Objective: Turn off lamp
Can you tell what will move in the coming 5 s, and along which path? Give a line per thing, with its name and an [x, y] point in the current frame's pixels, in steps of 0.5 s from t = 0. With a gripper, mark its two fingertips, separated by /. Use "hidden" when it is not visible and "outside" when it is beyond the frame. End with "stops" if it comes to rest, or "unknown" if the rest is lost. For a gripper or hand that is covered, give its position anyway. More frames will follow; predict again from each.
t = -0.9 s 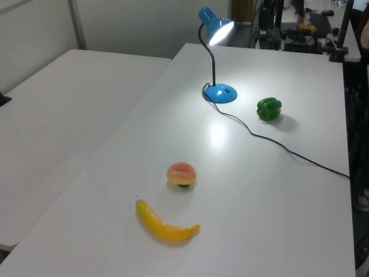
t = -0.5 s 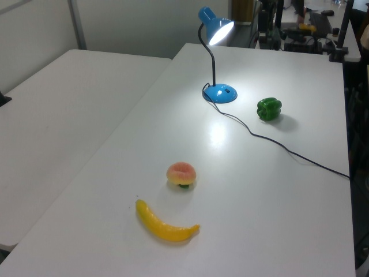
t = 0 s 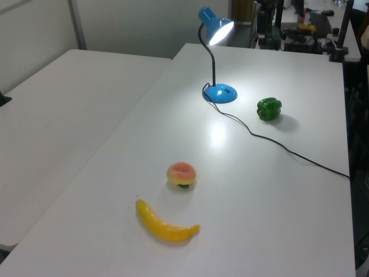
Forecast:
gripper: [268, 33]/[262, 45] [267, 37]/[262, 47] [264, 45]/[264, 45] [264, 48]/[264, 48] [259, 62]/[259, 63] [256, 75]/[256, 75] [250, 83]/[250, 83] [244, 89]/[244, 89] [235, 90]/[235, 90] [229, 89]/[229, 90] [228, 90]/[228, 90]

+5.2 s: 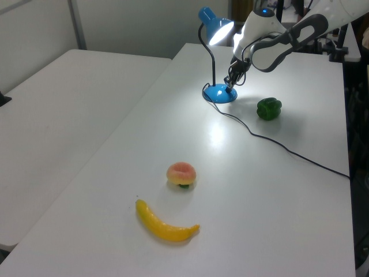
gripper: [229, 91]/[228, 91] [231, 93]/[231, 93] [238, 97]/[238, 97] [243, 89]/[243, 89] [248, 72]/[248, 72] [260, 60]/[260, 60] [269, 50]/[267, 56] [272, 35]/[267, 48] [269, 33]/[266, 46] [269, 36]/[265, 48] [270, 30]/[266, 43]

